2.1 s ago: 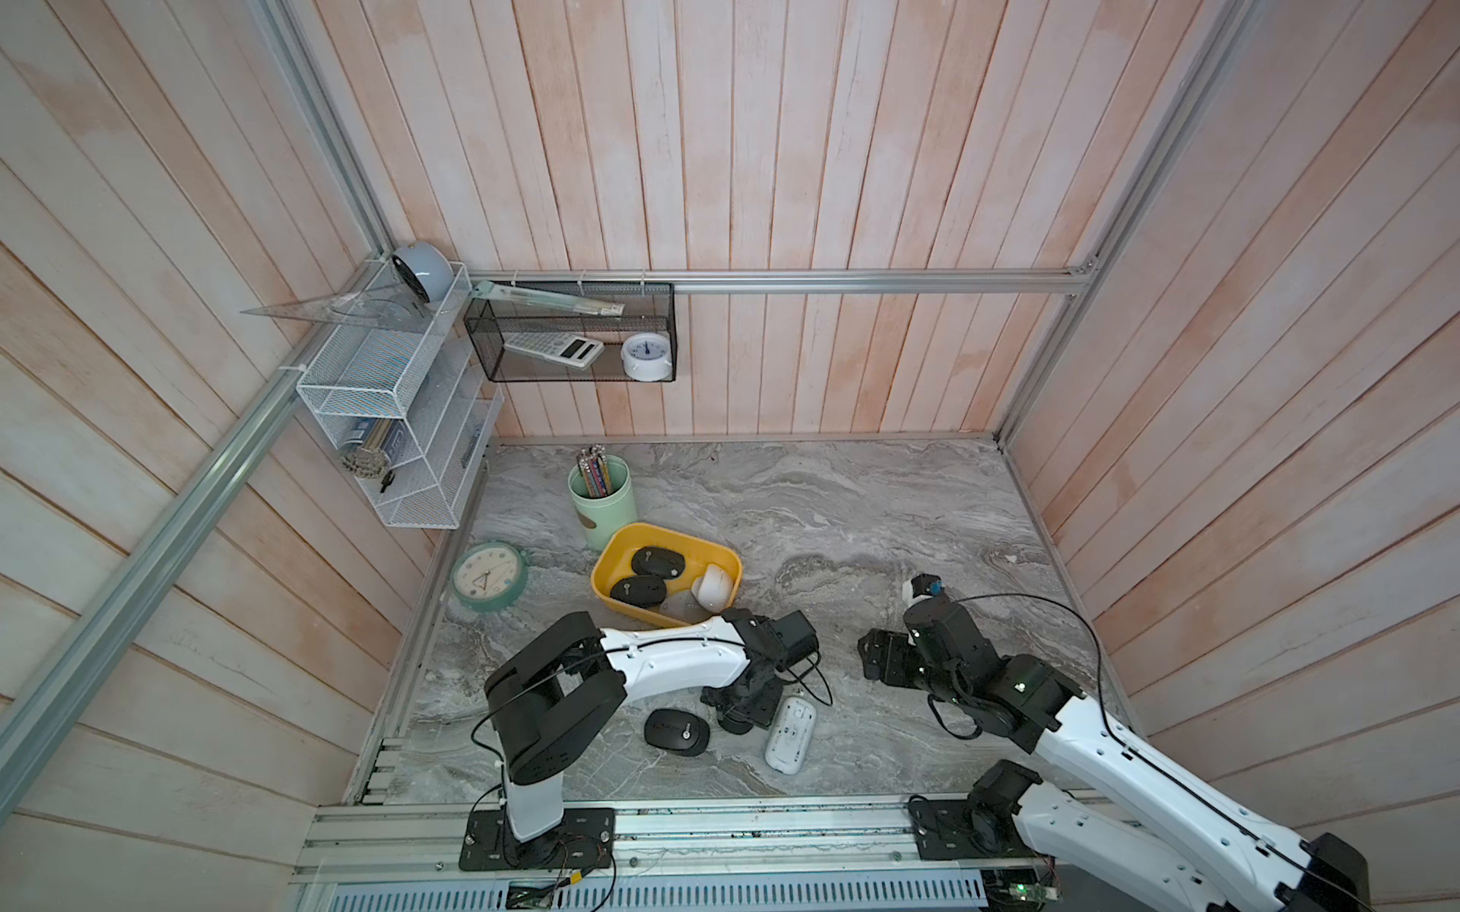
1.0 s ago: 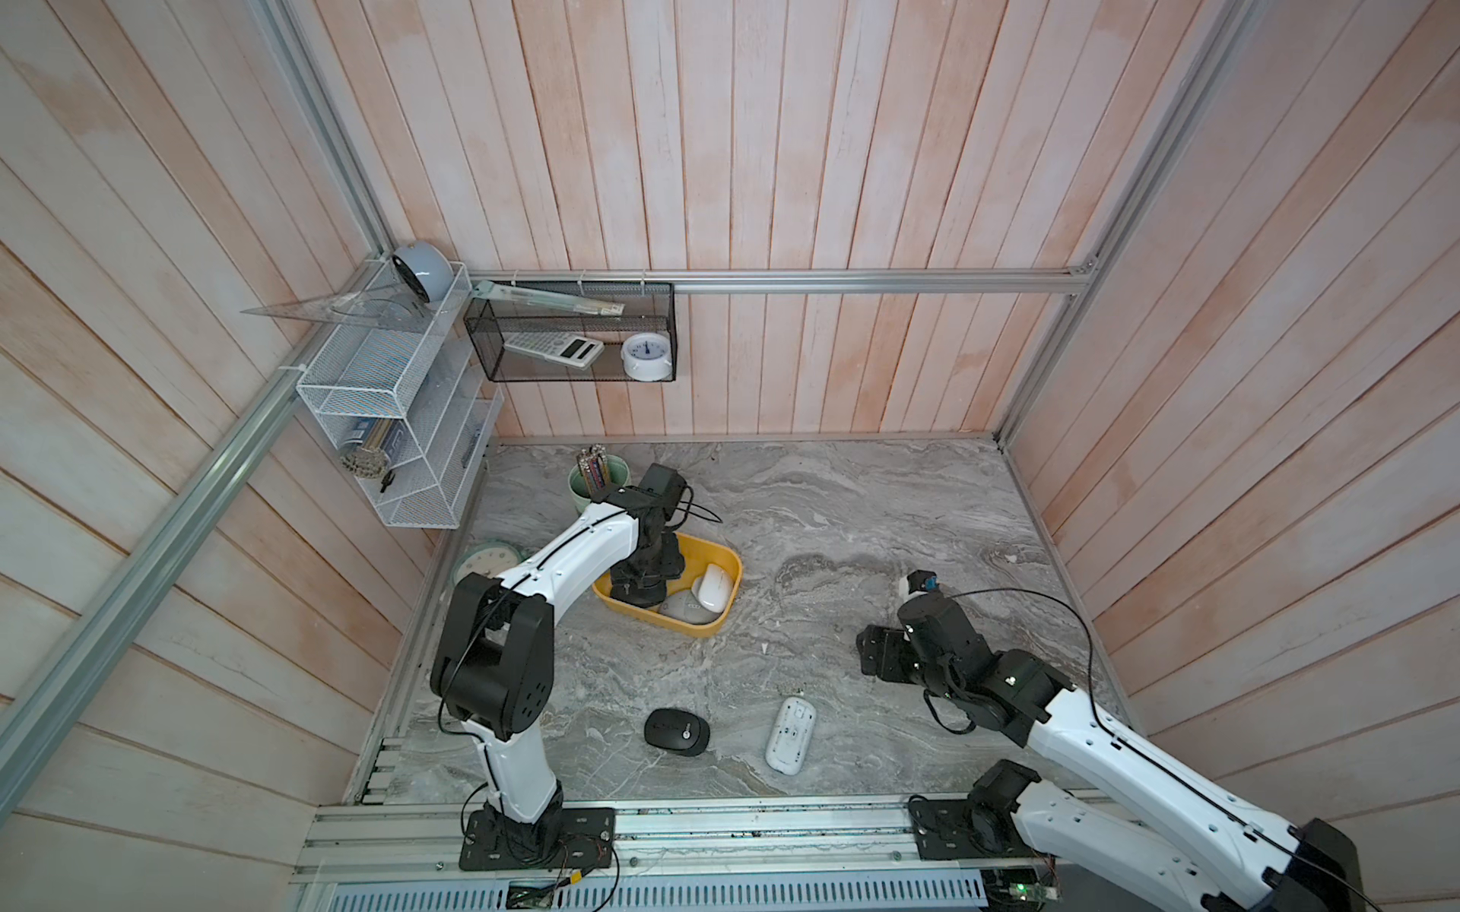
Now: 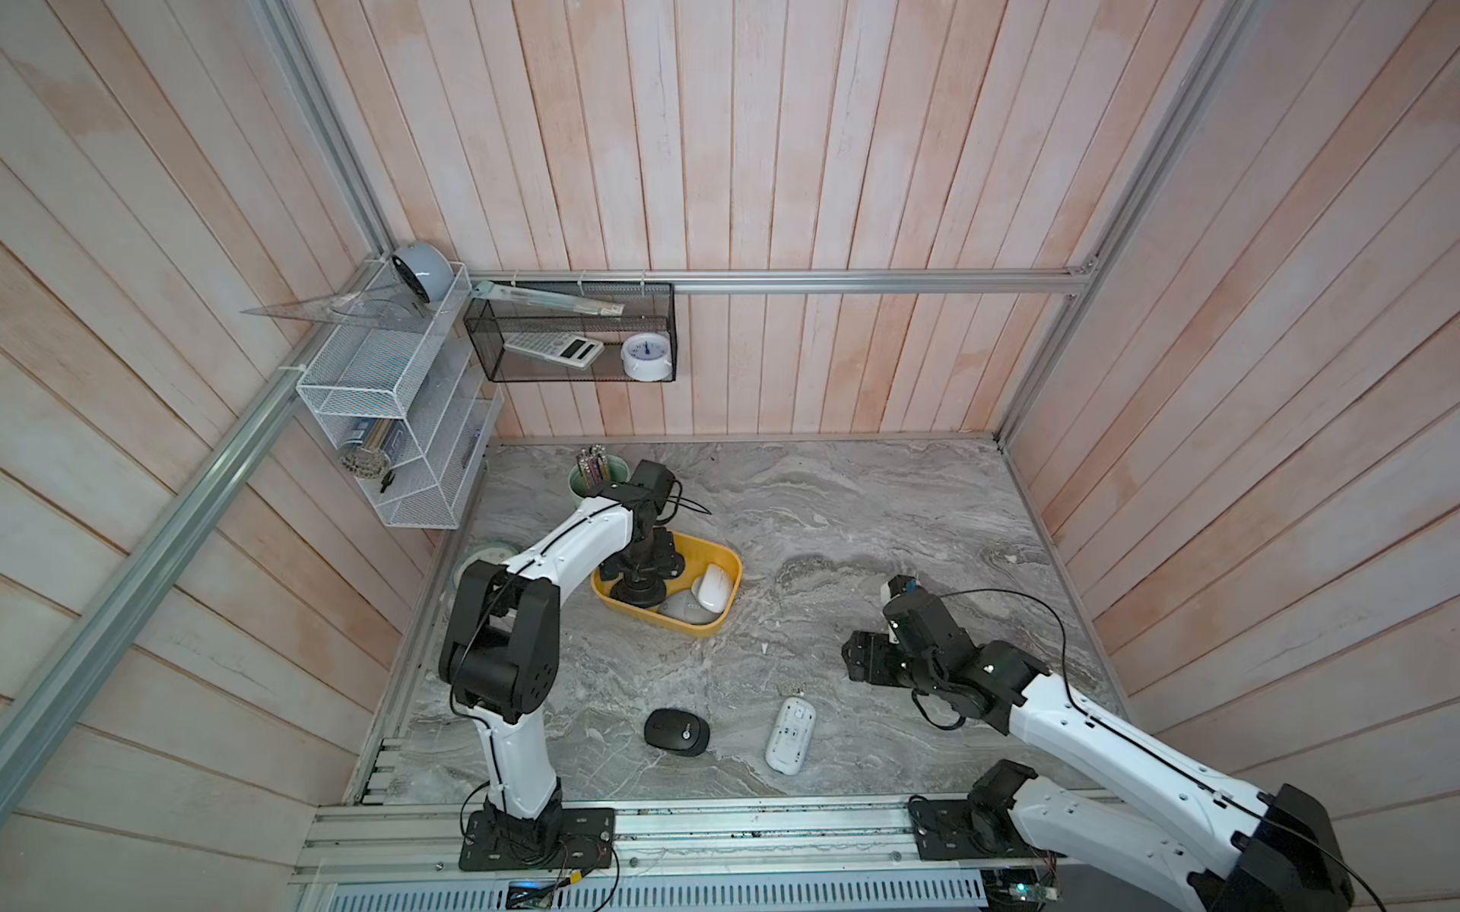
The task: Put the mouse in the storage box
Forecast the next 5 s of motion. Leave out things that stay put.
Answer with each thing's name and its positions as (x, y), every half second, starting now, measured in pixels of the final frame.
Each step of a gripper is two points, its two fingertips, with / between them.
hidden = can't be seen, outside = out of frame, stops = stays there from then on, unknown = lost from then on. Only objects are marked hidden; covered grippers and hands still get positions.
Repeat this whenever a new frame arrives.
white computer mouse: (789, 734) (789, 734) (789, 734) (783, 736) (770, 734) (761, 709) (753, 663) (711, 594) (702, 580) (698, 577) hidden
robot's left gripper: (619, 571)/(663, 565) (612, 587)/(660, 575) (618, 595)/(665, 578) (631, 631)/(672, 611) (630, 644)/(669, 623) (619, 649)/(661, 627) (592, 648)/(638, 624) (549, 651)/(593, 619) (535, 664)/(576, 626) (525, 670)/(566, 630) (526, 677)/(570, 635)
robot's right gripper: (843, 651)/(888, 656) (823, 667)/(866, 672) (797, 707)/(840, 709) (781, 726)/(824, 728) (759, 727)/(790, 726) (755, 716)/(772, 715) (740, 656)/(757, 651) (716, 581)/(731, 570) (685, 550)/(695, 537) (680, 557)/(687, 542) (669, 568)/(684, 538)

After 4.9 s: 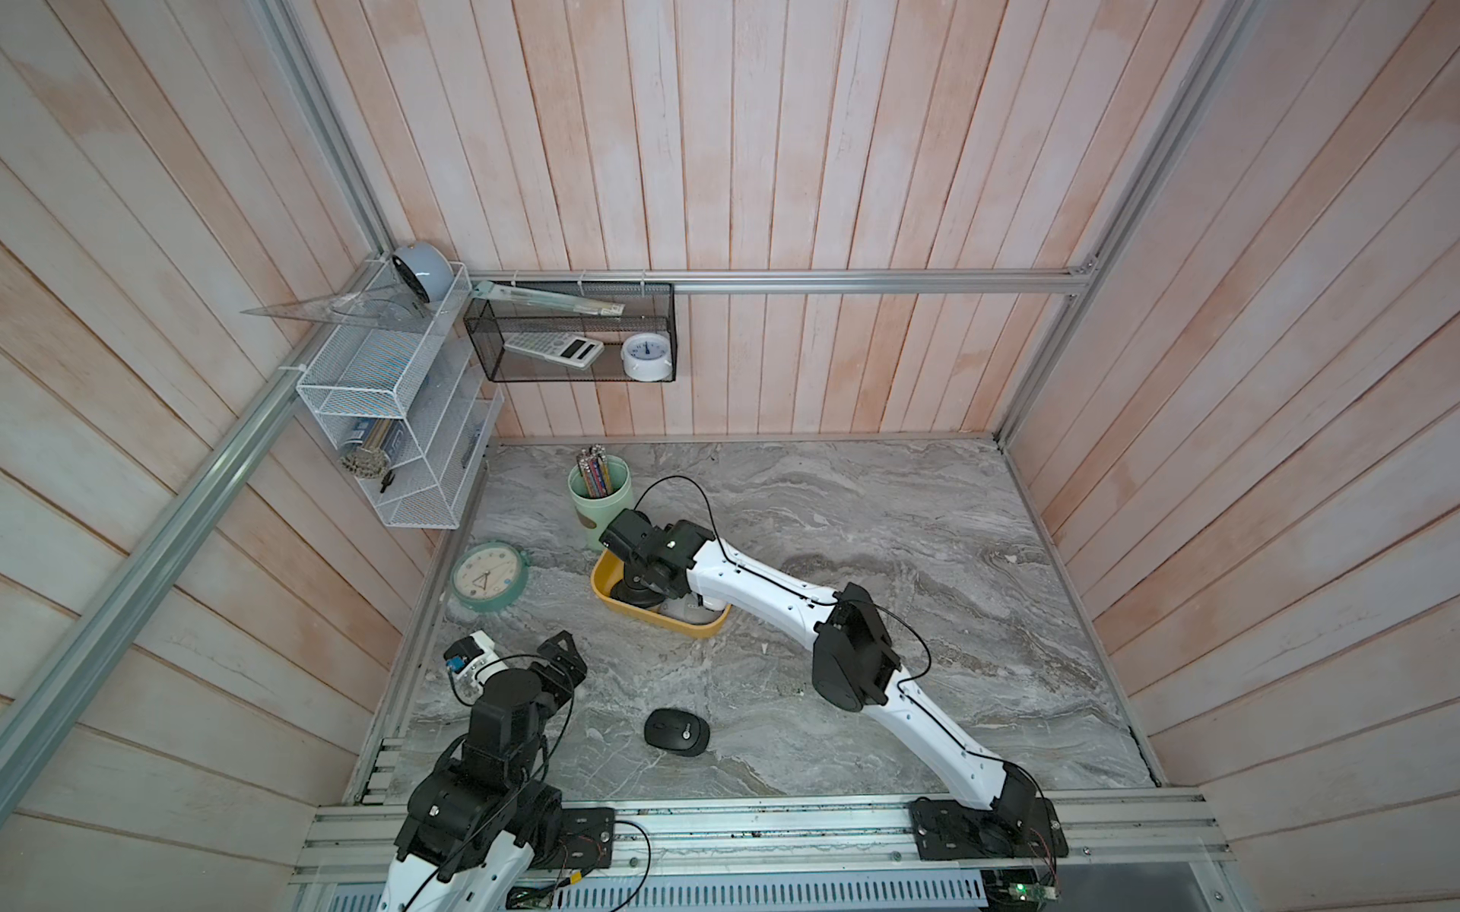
black computer mouse: (675, 732) (675, 732) (675, 732) (675, 732) (678, 735) (686, 744) (691, 755) (691, 758) (686, 719) (677, 657) (667, 600)
robot's left gripper: (524, 677)/(567, 635) (569, 695)/(616, 653) (615, 730)/(669, 695) (643, 726)/(697, 688) (648, 738)/(701, 700) (659, 740)/(699, 713) (661, 738)/(708, 711) (655, 756)/(711, 743) (668, 745)/(707, 736) (649, 646)/(686, 629) (651, 597)/(685, 583)
robot's right gripper: (668, 571)/(682, 541) (720, 558)/(750, 526) (814, 617)/(854, 594) (839, 634)/(883, 619) stops

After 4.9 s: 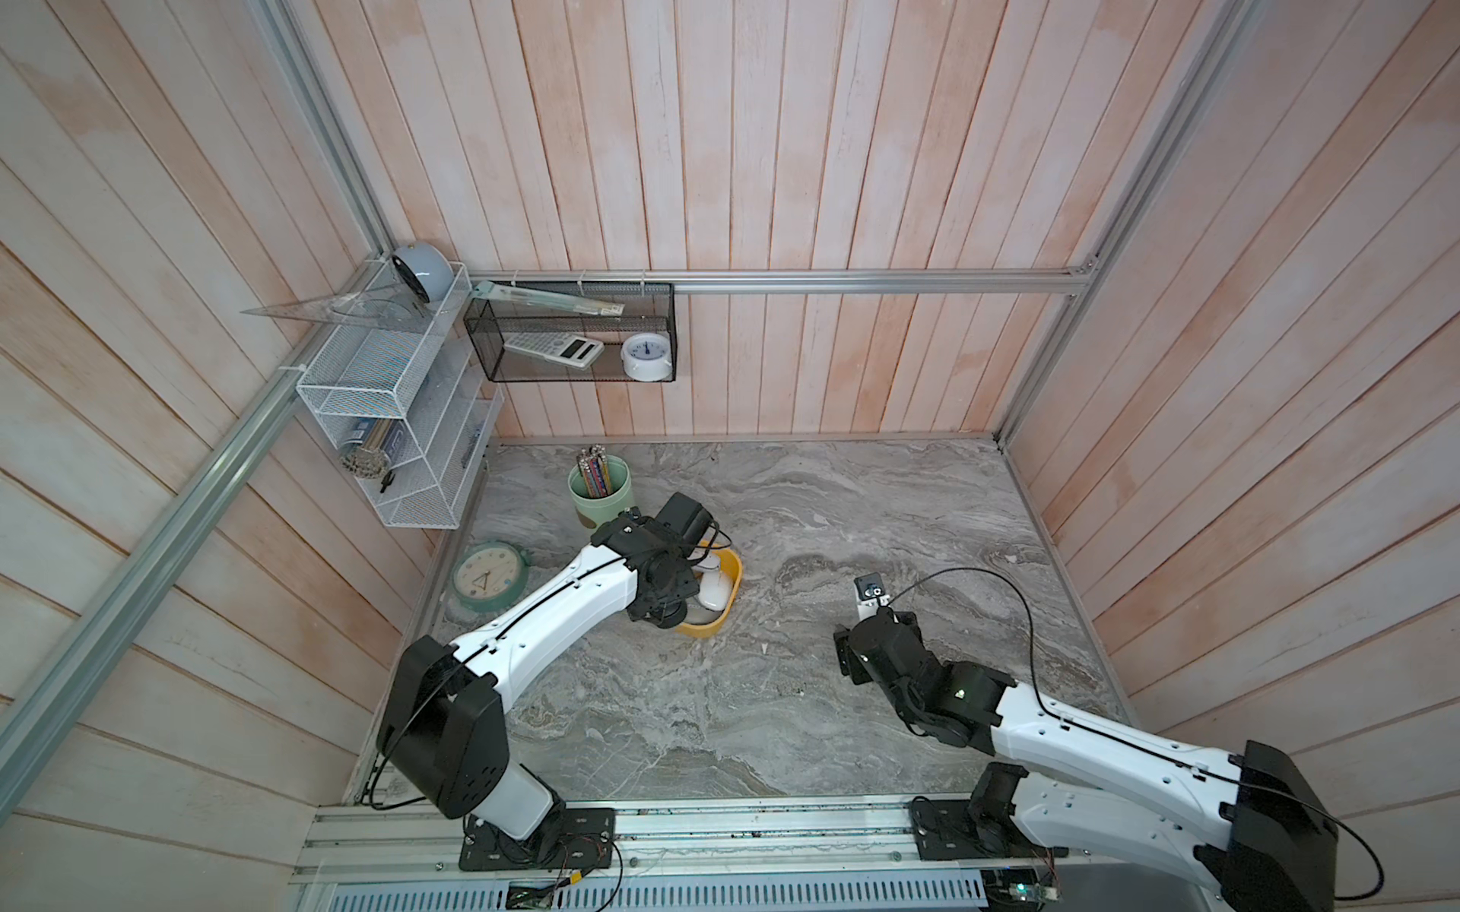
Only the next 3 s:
robot's left gripper: (645, 600)/(680, 585) (653, 592)/(694, 575) (639, 575)/(693, 552) (505, 593)/(557, 553) (481, 589)/(533, 554) (493, 578)/(548, 551) (509, 566)/(563, 547)
robot's right gripper: (839, 627)/(884, 615) (841, 628)/(886, 616) (843, 627)/(888, 616) (906, 569)/(974, 579) (950, 569)/(1015, 587) (935, 567)/(996, 577) (933, 557)/(990, 567)

